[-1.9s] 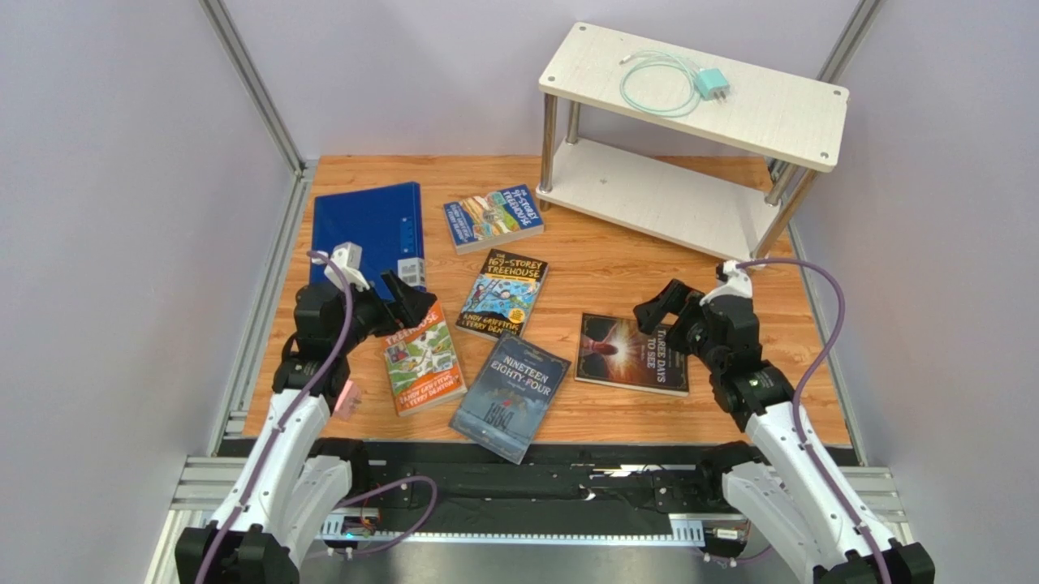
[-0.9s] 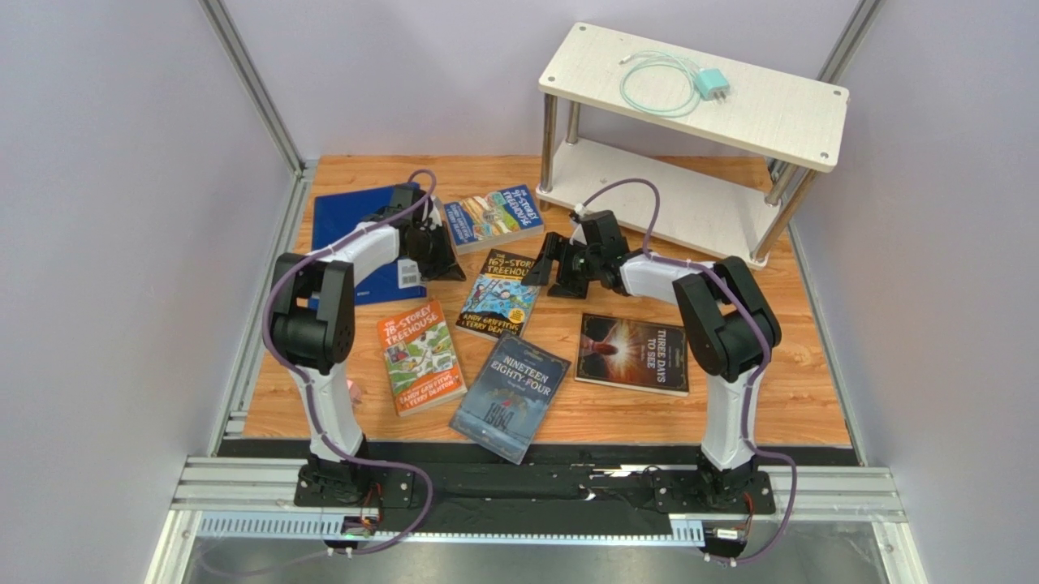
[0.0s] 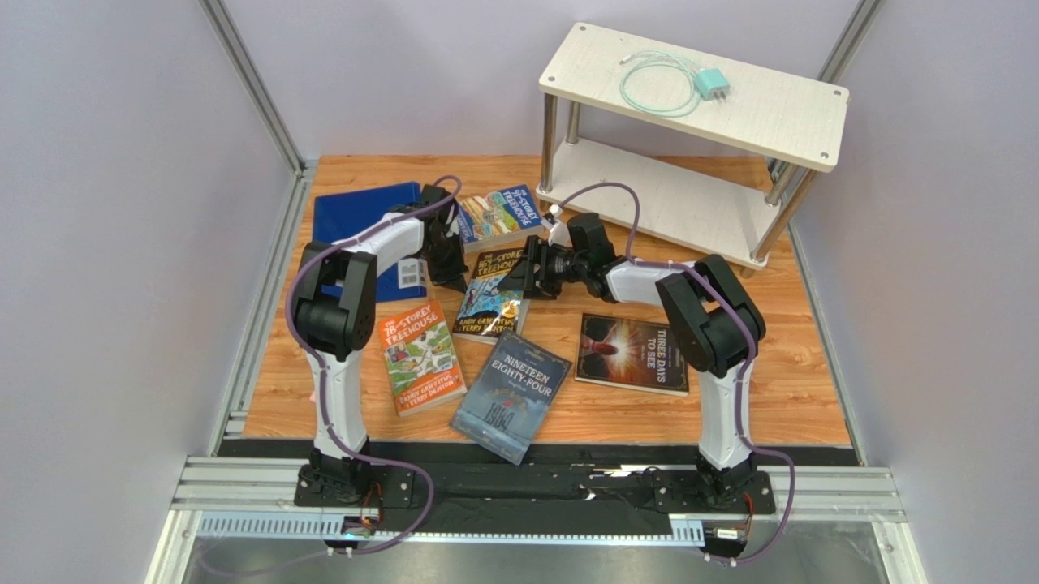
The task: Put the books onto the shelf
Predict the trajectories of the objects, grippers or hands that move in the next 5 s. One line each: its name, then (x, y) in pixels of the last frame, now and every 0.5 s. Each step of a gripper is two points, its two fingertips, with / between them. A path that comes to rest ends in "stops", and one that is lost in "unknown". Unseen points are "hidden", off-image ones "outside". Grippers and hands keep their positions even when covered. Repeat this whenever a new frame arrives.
black 169-Storey Treehouse book: (494, 295) (492, 287) (487, 249) (488, 215) (492, 225) (500, 221) (505, 216) (515, 219) (520, 218) (537, 222) (570, 215)
robot's left gripper: (468, 291)/(468, 291) (459, 288)/(464, 287) (424, 251)/(459, 241) (458, 245)/(474, 238) (483, 243)/(484, 243) (490, 239)/(491, 239) (495, 234)/(495, 234) (508, 240)/(508, 240) (513, 235)/(512, 235) (508, 245)/(509, 243) (442, 255)/(469, 256)
robot's right gripper: (497, 287)/(512, 294) (497, 285)/(498, 286) (500, 246)/(500, 247) (503, 216)/(503, 216) (507, 231)/(507, 231) (533, 261)/(548, 261) (542, 267)/(557, 261) (539, 276)/(554, 271) (538, 274)/(540, 274) (544, 277)/(546, 277) (575, 261)/(576, 261)

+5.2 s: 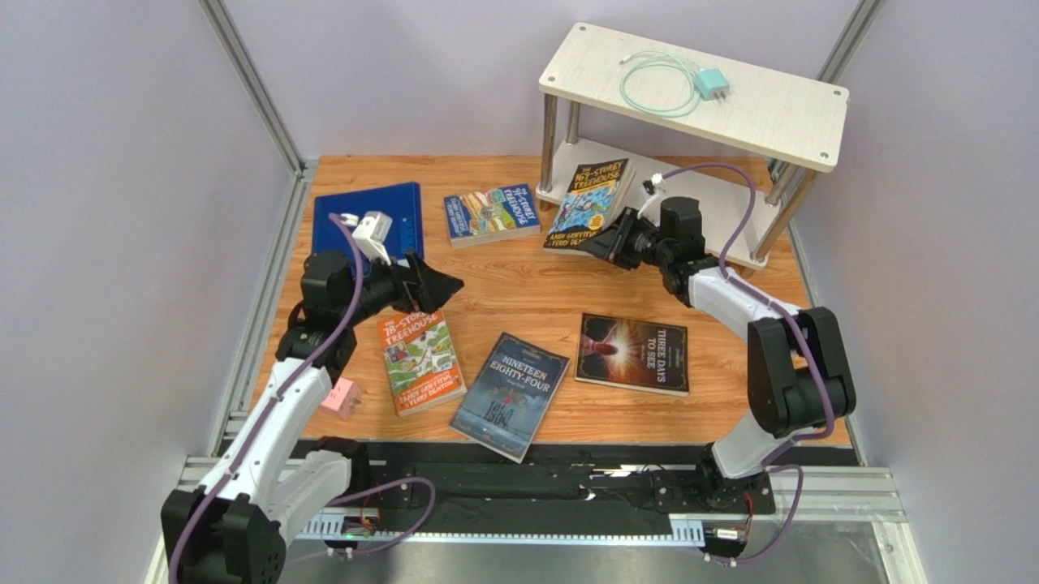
black 169-Storey Treehouse book: (588, 206) (590, 180) (589, 171) (595, 161) (591, 167) stops
robot's left gripper: (431, 276)/(461, 280) (432, 320)/(461, 323) (434, 331)/(462, 336) (435, 331)/(462, 335) (436, 331)/(463, 335) (436, 336)/(463, 339) (437, 335)/(463, 341) (439, 342)/(467, 346) (465, 363)/(465, 363) (472, 370)/(472, 370) (477, 368)/(477, 368)
robot's right gripper: (583, 246)/(585, 247) (583, 206)/(585, 207) (582, 204)/(583, 205) (592, 188)/(593, 190) (591, 207)/(592, 208) (592, 202)/(593, 204) (592, 200)/(602, 211) (605, 244)/(626, 262) (573, 334)/(598, 345) (545, 384)/(570, 392) (524, 378)/(547, 383)

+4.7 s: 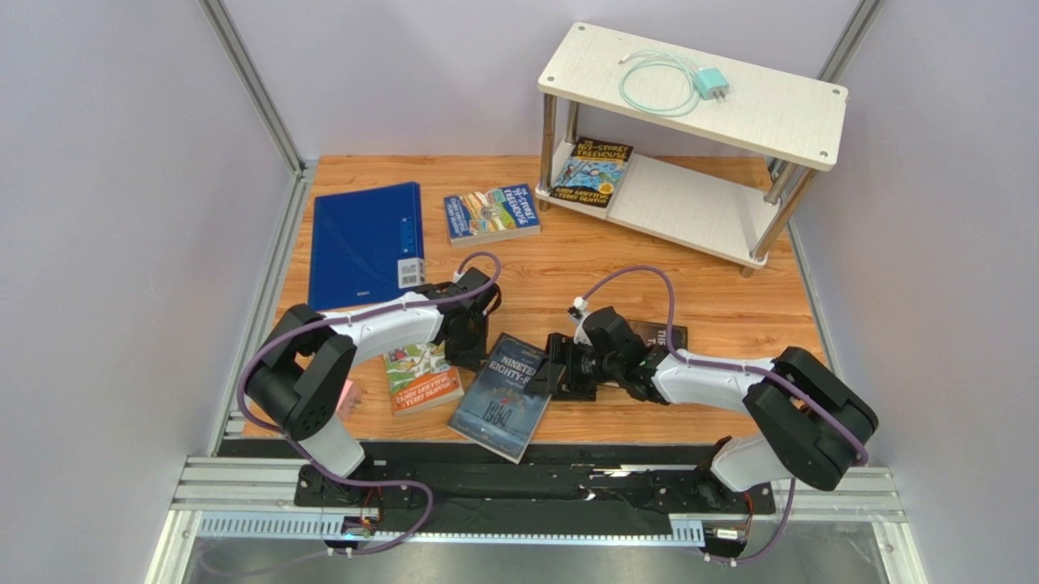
grey-blue Nineteen Eighty-Four book: (508, 397) (510, 391) (510, 391) (513, 392) (512, 393) (511, 393) (507, 393) (500, 393) (495, 392) (497, 390) (519, 347)
orange Treehouse book: (419, 359) (419, 359) (419, 359) (419, 359) (419, 359) (419, 359) (418, 358) (416, 356) (414, 355) (387, 353) (360, 352)
robot's left gripper: (478, 368)/(478, 368) (478, 368)/(478, 368) (478, 368)/(478, 368) (478, 368)/(478, 368) (478, 368)/(478, 368) (480, 367)/(480, 367) (480, 366)/(480, 366) (468, 366)/(468, 366) (467, 366)/(467, 366) (449, 362)/(468, 365) (461, 310)/(504, 318)
robot's right gripper: (525, 391)/(549, 396) (520, 361)/(542, 365) (508, 374)/(529, 378) (529, 375)/(557, 378) (535, 387)/(561, 390) (532, 375)/(556, 377) (534, 383)/(554, 385) (529, 384)/(536, 384) (520, 380)/(530, 380) (510, 376)/(511, 376) (533, 335)/(534, 334)

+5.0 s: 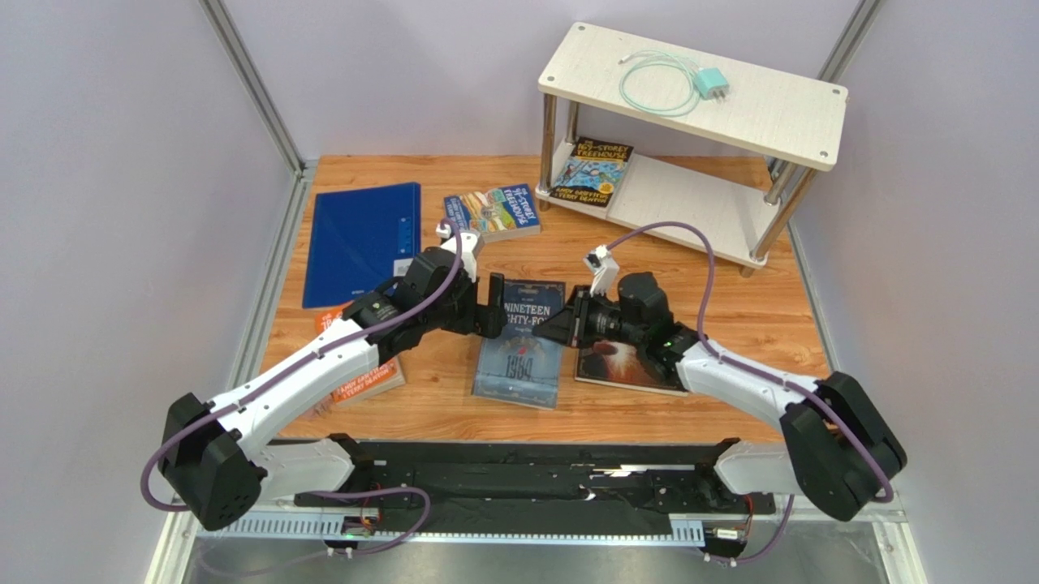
grey-blue Nineteen Eighty-Four book: (521, 342) (526, 326) (539, 318) (553, 305) (568, 281) (570, 267) (575, 272) (585, 245) (600, 222) (599, 192) (595, 185)
robot's left gripper: (464, 310)/(506, 318) (499, 306)/(530, 319) (520, 308)/(523, 309) (536, 296)/(538, 297) (550, 269)/(552, 271) (552, 258)/(554, 259) (514, 243)/(543, 249) (447, 263)/(488, 265) (448, 287)/(486, 290) (451, 301)/(487, 305) (451, 318)/(486, 321)
robot's right gripper: (535, 331)/(536, 331) (539, 314)/(540, 313) (542, 306)/(557, 301) (566, 326)/(586, 313) (564, 335)/(581, 323) (569, 329)/(573, 325) (570, 327)/(572, 327) (575, 294)/(577, 294) (585, 260)/(588, 261) (584, 233)/(586, 234) (581, 221)/(583, 222)

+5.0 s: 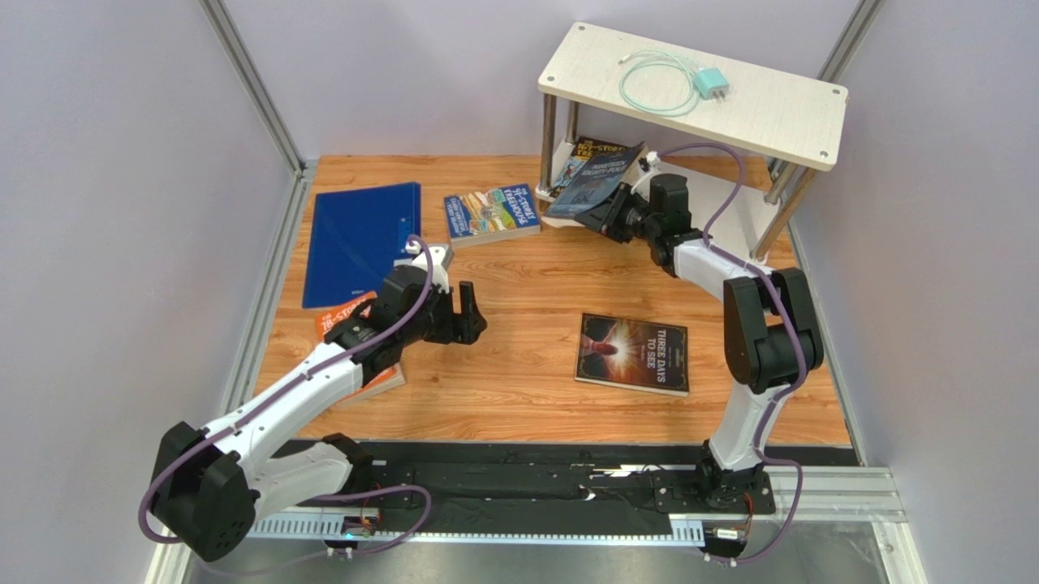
grey-blue Nineteen Eighty-Four book: (594, 185) (588, 174) (597, 166) stops
dark Three Days to See book: (633, 354) (633, 354) (633, 354) (633, 354) (633, 354) (633, 354) (633, 354) (629, 354) (613, 342) (613, 333) (609, 328)
robot's left gripper: (451, 319)/(485, 322) (451, 322)/(485, 326) (456, 324)/(489, 328) (458, 325)/(491, 329) (459, 328)/(492, 332) (531, 298)/(531, 298) (587, 294)/(587, 294) (597, 319)/(597, 319) (569, 347)/(569, 347) (580, 353)/(580, 353) (542, 340)/(579, 350)
robot's right gripper: (580, 219)/(583, 221) (578, 207)/(580, 209) (591, 204)/(593, 206) (588, 196)/(595, 202) (585, 214)/(607, 233) (613, 283)/(641, 305) (619, 340)/(643, 367) (610, 365)/(631, 396) (614, 330)/(640, 356) (608, 330)/(616, 338) (610, 332)/(613, 334)

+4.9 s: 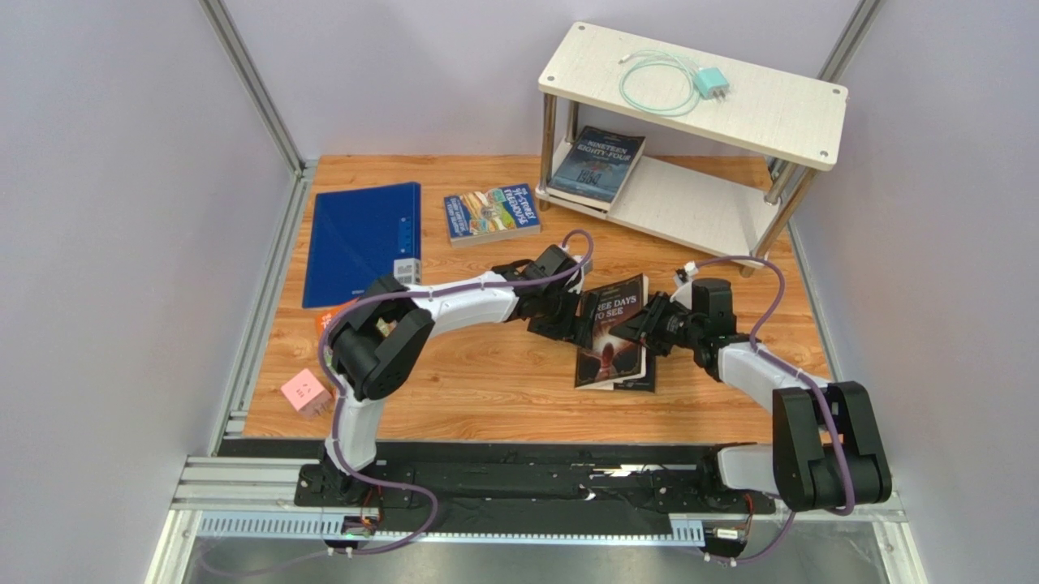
dark Three Days to See book: (612, 334) (598, 302) (588, 284) (562, 255) (571, 265) (578, 252) (583, 248) (582, 251) (585, 220) (593, 185) (595, 158)
robot's left gripper: (559, 339)/(590, 347) (529, 321)/(559, 328) (576, 312)/(576, 312) (554, 287)/(555, 287) (557, 297)/(557, 297) (569, 282)/(569, 282) (571, 274)/(571, 274) (571, 274)/(571, 275) (505, 260)/(526, 263) (475, 302)/(498, 306) (463, 311)/(484, 318)
robot's right gripper: (611, 332)/(614, 335) (599, 302)/(600, 304) (588, 286)/(589, 289) (590, 285)/(608, 294) (589, 294)/(600, 300) (590, 295)/(601, 299) (590, 292)/(599, 297) (595, 294)/(596, 294) (595, 274)/(595, 275) (597, 219)/(598, 220) (597, 185)/(598, 186)

